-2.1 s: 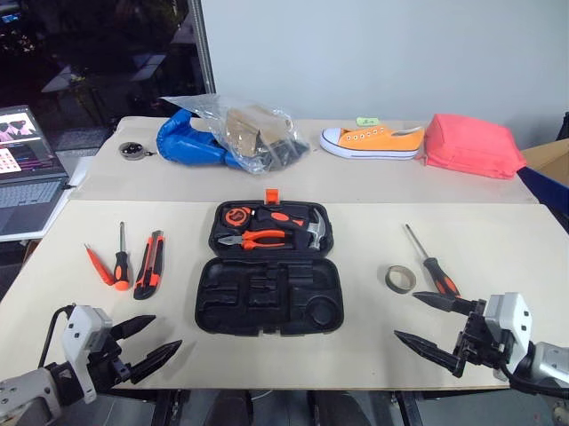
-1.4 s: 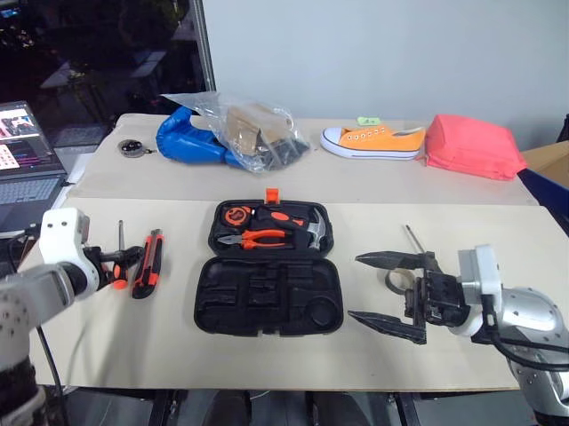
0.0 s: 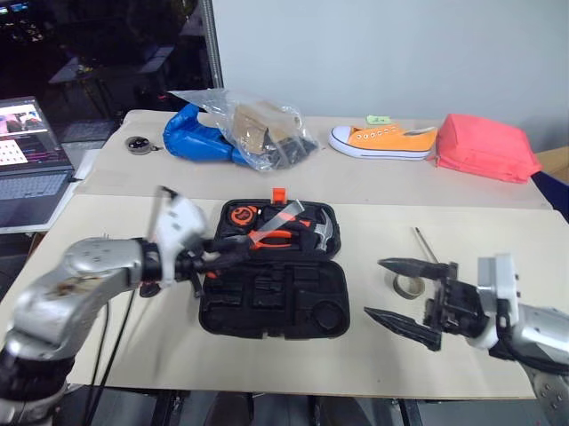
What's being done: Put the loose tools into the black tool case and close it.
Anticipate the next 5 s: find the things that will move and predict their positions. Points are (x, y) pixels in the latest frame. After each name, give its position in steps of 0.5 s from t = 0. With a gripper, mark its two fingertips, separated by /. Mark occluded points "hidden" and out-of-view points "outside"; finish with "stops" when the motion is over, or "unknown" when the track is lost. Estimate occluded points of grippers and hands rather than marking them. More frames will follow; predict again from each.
black tool case: (274, 270) (272, 269) (267, 268) (257, 262) (260, 260) (258, 260) (254, 259) (257, 261) (257, 261) (248, 261) (253, 259)
black and orange screwdriver: (238, 251) (242, 267) (239, 266) (233, 257) (238, 257) (237, 257) (233, 257) (236, 258) (236, 259) (227, 259) (233, 256)
black and orange screwdriver: (447, 274) (443, 273) (440, 272) (439, 272) (445, 275) (442, 273) (435, 270) (440, 272) (426, 264) (339, 227) (291, 268)
red voltage tester pen: hidden hidden (100, 263) (98, 264) hidden (105, 264) (100, 265) (101, 265) (99, 265) (88, 270) (95, 265)
orange and black utility knife: (154, 264) (154, 263) (151, 264) (151, 264) (157, 263) (157, 262) (152, 264) (153, 264) (153, 264) (143, 267) (150, 263)
roll of black tape: (409, 284) (405, 282) (402, 280) (401, 280) (406, 282) (404, 281) (399, 278) (404, 281) (404, 281) (394, 277) (402, 280)
left gripper: (249, 241)/(247, 253) (233, 265)/(231, 277) (232, 263)/(229, 275) (230, 250)/(228, 261) (245, 239)/(244, 244) (248, 249)/(247, 253) (253, 244)/(254, 253) (287, 247)/(297, 278) (277, 248)/(291, 282) (219, 246)/(238, 275) (156, 289)/(168, 326)
right gripper: (377, 262)/(364, 308) (405, 282)/(384, 325) (405, 282)/(381, 326) (402, 275)/(380, 321) (400, 266)/(379, 311) (401, 260)/(379, 302) (427, 252)/(397, 280) (474, 260)/(446, 279) (435, 265)/(421, 272) (345, 227)/(340, 239) (300, 264)/(300, 278)

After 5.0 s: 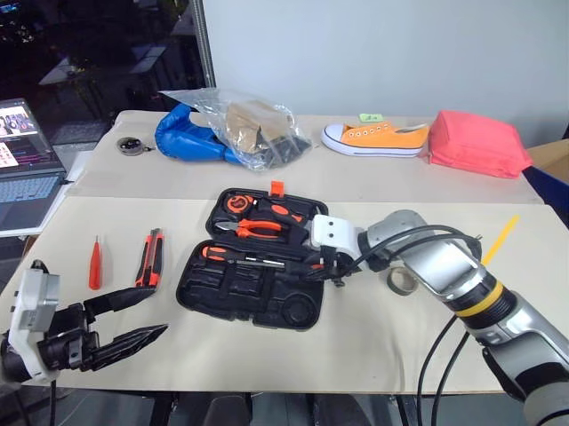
black tool case: (253, 259) (240, 261) (235, 261) (242, 261) (250, 262) stops
black and orange screwdriver: (233, 256) (220, 259) (214, 259) (221, 259) (229, 260) (227, 260) (225, 261) (224, 261) (228, 260) stops
black and orange screwdriver: (291, 268) (269, 268) (252, 268) (265, 273) (274, 277) (273, 278) (272, 278) (274, 279) (279, 280) stops
red voltage tester pen: (95, 265) (80, 273) (76, 276) (80, 273) (86, 269) (84, 271) (81, 272) (80, 272) (84, 270) stops
orange and black utility knife: (150, 263) (136, 269) (131, 271) (136, 269) stops
roll of black tape: (402, 280) (389, 277) hidden hidden (395, 279) hidden hidden hidden hidden hidden (397, 280)
left gripper: (156, 289)/(168, 326) (171, 287)/(185, 322) (179, 286)/(192, 321) (180, 287)/(193, 322) (180, 288)/(193, 323) (184, 286)/(197, 319) (188, 283)/(200, 316) (168, 280)/(188, 306) (116, 269)/(149, 280) (99, 270)/(123, 275) (82, 272)/(97, 270)
right gripper: (300, 264)/(300, 278) (280, 264)/(280, 276) (265, 265)/(264, 278) (272, 269)/(272, 282) (282, 270)/(282, 282) (276, 268)/(277, 277) (271, 265)/(272, 272) (264, 257)/(265, 263) (259, 229)/(257, 235) (274, 230)/(274, 260) (290, 232)/(292, 285)

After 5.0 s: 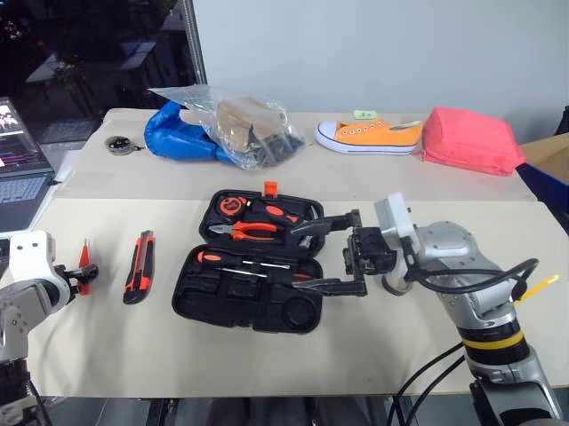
red voltage tester pen: (84, 269) (87, 268) (87, 267) (90, 265) (94, 261) (87, 262) (89, 262) (93, 262) (108, 263) (84, 306) (85, 315)
left gripper: (82, 272)/(97, 270) (87, 263)/(103, 255) (100, 261)/(133, 253) (91, 264)/(124, 257) (94, 269)/(128, 262) (80, 263)/(113, 252) (82, 260)/(113, 253) (92, 264)/(106, 263) (107, 257)/(114, 267) (92, 300)/(86, 311) (96, 298)/(90, 328)
right gripper: (290, 232)/(292, 285) (293, 234)/(295, 288) (293, 234)/(295, 288) (293, 235)/(295, 289) (292, 236)/(294, 290) (291, 237)/(292, 290) (290, 238)/(291, 290) (289, 238)/(290, 289) (289, 236)/(289, 288) (290, 239)/(288, 291) (285, 243)/(284, 296)

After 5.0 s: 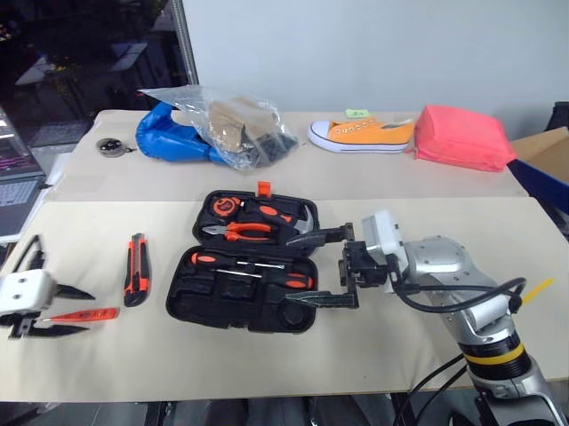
black tool case: (244, 262) (250, 261) (257, 261) (260, 262) (263, 262) (264, 261) (260, 262) stops
black and orange screwdriver: (223, 261) (230, 259) (238, 257) (241, 259) (243, 258) (244, 257) (241, 258) stops
black and orange screwdriver: (277, 280) (281, 277) (286, 277) (289, 279) (291, 279) (294, 279) (291, 280) stops
red voltage tester pen: (85, 315) (94, 310) (105, 302) (107, 301) hidden (221, 244) (230, 278) stops
orange and black utility knife: (137, 270) (146, 266) (155, 262) (157, 262) (160, 262) (160, 261) (157, 264) stops
roll of black tape: hidden hidden (401, 282) (407, 285) (410, 286) (413, 288) hidden hidden hidden (405, 283) (404, 283)
left gripper: (96, 298)/(90, 328) (104, 294)/(122, 311) (108, 300)/(122, 313) (110, 296)/(115, 308) (145, 275)/(148, 286) (214, 243)/(216, 255) (222, 277)/(226, 288) (221, 273)/(225, 285) (220, 270)/(224, 282) (221, 270)/(224, 282) (227, 270)/(228, 279)
right gripper: (285, 243)/(284, 296) (282, 244)/(286, 297) (282, 241)/(291, 294) (282, 239)/(292, 291) (293, 239)/(297, 290) (318, 246)/(311, 294) (334, 252)/(319, 298) (334, 251)/(318, 296) (336, 255)/(322, 302) (338, 261)/(328, 310) (337, 258)/(326, 307)

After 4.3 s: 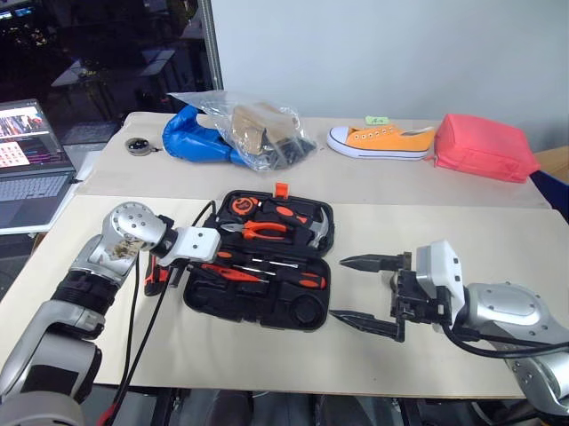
orange and black utility knife: (157, 263) (157, 263) (156, 264) (159, 264) (158, 263) (158, 260) (206, 270) (233, 297) (241, 303) stops
left gripper: (219, 270)/(222, 283) (225, 270)/(226, 280) (231, 270)/(231, 277) (239, 269)/(237, 273) (175, 260)/(191, 258) (150, 261)/(171, 257) (206, 264)/(210, 280) (223, 289)/(222, 309) (226, 296)/(225, 314) (233, 272)/(241, 288) (238, 286)/(236, 290)
right gripper: (339, 262)/(328, 311) (337, 259)/(327, 308) (336, 257)/(326, 306) (334, 254)/(324, 303) (325, 248)/(318, 296) (324, 248)/(318, 296) (333, 257)/(327, 305) (348, 270)/(343, 321) (353, 270)/(347, 322) (349, 268)/(343, 319) (349, 264)/(342, 314)

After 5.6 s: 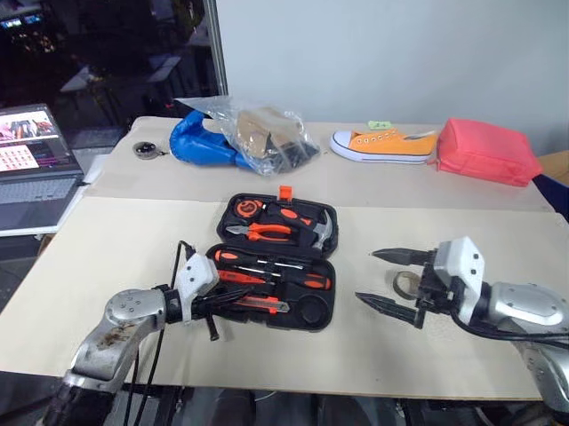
black tool case: (265, 263) (259, 263) (258, 264) (263, 264) (267, 265) (266, 266) (262, 266) (265, 262) (271, 240) (268, 246) (264, 279)
black and orange screwdriver: (246, 259) (240, 261) (239, 261) (244, 261) (248, 262) (247, 264) (242, 264) (245, 260) (248, 248) (247, 239) hidden
black and orange screwdriver: (295, 279) (290, 280) (289, 280) (294, 282) (298, 284) (297, 284) (295, 283) (297, 278) (299, 262) (297, 254) hidden
red voltage tester pen: (238, 278) (231, 280) (230, 280) (235, 280) (239, 283) (237, 284) (234, 285) (237, 280) (242, 266) (240, 256) hidden
orange and black utility knife: (247, 303) (242, 305) (242, 306) (246, 306) (251, 308) (250, 310) (246, 311) (250, 306) (256, 290) (251, 288) (246, 301)
roll of black tape: (408, 284) (404, 283) (404, 284) (330, 305) (317, 313) (316, 317) (314, 318) (316, 311) (319, 293) (314, 294) (311, 310)
left gripper: (252, 288)/(250, 293) (265, 262)/(271, 308) (264, 271)/(271, 314) (243, 271)/(255, 312) (236, 267)/(248, 307) (203, 230)/(219, 246) (225, 209)/(223, 215) (228, 212)/(226, 219) (222, 199)/(221, 205) (196, 217)/(202, 228) (171, 262)/(185, 281)
right gripper: (372, 253)/(355, 293) (413, 272)/(395, 294) (405, 279)/(391, 289) (336, 305)/(326, 320) (322, 311)/(316, 329) (313, 270)/(316, 287) (330, 224)/(328, 230) (336, 220)/(335, 226) (339, 205)/(339, 211) (342, 228)/(342, 233) (341, 276)/(341, 281)

